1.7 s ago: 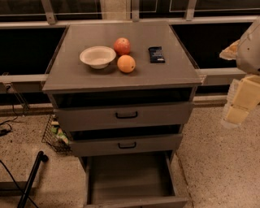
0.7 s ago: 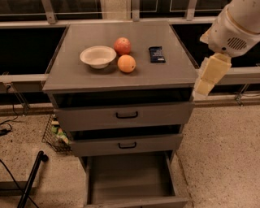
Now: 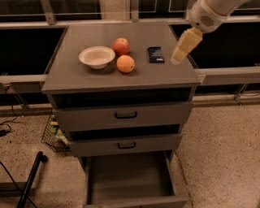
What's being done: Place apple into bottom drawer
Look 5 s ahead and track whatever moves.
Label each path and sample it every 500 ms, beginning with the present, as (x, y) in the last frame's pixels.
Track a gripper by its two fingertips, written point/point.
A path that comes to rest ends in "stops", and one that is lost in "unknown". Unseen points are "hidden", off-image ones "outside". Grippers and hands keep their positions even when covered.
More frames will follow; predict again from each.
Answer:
robot gripper: (174, 63)/(185, 20) (169, 55)/(181, 17) (165, 52)/(177, 17) (159, 51)/(171, 18) (150, 50)/(162, 20) (142, 48)/(153, 21) (134, 49)/(144, 24) (130, 50)/(137, 28) (127, 51)/(133, 30) (124, 54)/(130, 31) (122, 55)/(128, 32)

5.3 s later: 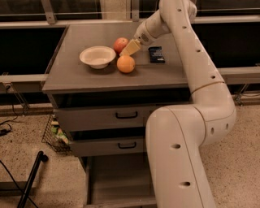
red apple: (121, 46) (121, 46) (121, 46) (121, 46) (120, 47) (119, 47) (118, 48) (118, 45) (116, 39) (124, 30) (131, 20)
white bowl: (98, 57) (96, 57) (94, 57) stops
robot gripper: (121, 56)/(127, 33) (118, 56)/(125, 34) (116, 56)/(122, 35) (114, 56)/(120, 37) (114, 56)/(119, 39) (113, 55)/(118, 42) (113, 55)/(117, 43) (113, 53)/(117, 41) (111, 47)/(115, 35) (118, 37)/(122, 25) (124, 26)/(128, 15)

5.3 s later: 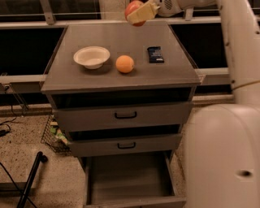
red apple: (136, 13) (154, 5) (159, 4) (160, 12) (163, 28) (164, 47) (160, 60) (156, 70) (156, 82) (155, 99) (151, 119)
robot gripper: (129, 20)/(133, 8) (146, 9)/(150, 2) (151, 8)/(155, 1) (152, 18)/(156, 6) (156, 38)/(160, 22) (157, 58)/(162, 38) (154, 72)/(158, 51) (151, 82)/(155, 61) (151, 95)/(155, 72) (152, 112)/(154, 89) (149, 130)/(149, 108)

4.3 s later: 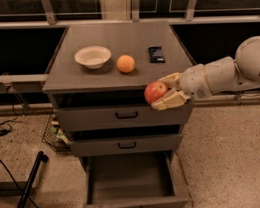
red apple: (157, 93) (153, 112) (149, 125) (147, 136) (145, 147) (144, 152) (143, 156) (143, 160) (145, 164) (146, 166) (145, 168)
robot gripper: (153, 106)/(155, 83) (150, 124)/(151, 102) (147, 137)/(148, 115) (145, 147)/(146, 126) (144, 158)/(144, 137) (142, 163)/(142, 142) (141, 166)/(141, 146) (141, 170)/(141, 150) (143, 173)/(143, 154) (144, 175)/(144, 157) (143, 176)/(143, 159)

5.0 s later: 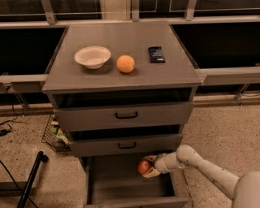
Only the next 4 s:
red apple: (145, 168) (144, 171) (143, 173) (141, 176) (140, 178) stops
robot gripper: (143, 176)/(143, 159) (143, 179)/(143, 162) (142, 182)/(141, 165) (140, 184)/(140, 168) (139, 185)/(139, 169) (139, 186)/(139, 170) (139, 186)/(139, 170) (140, 188)/(140, 168) (143, 194)/(142, 163)

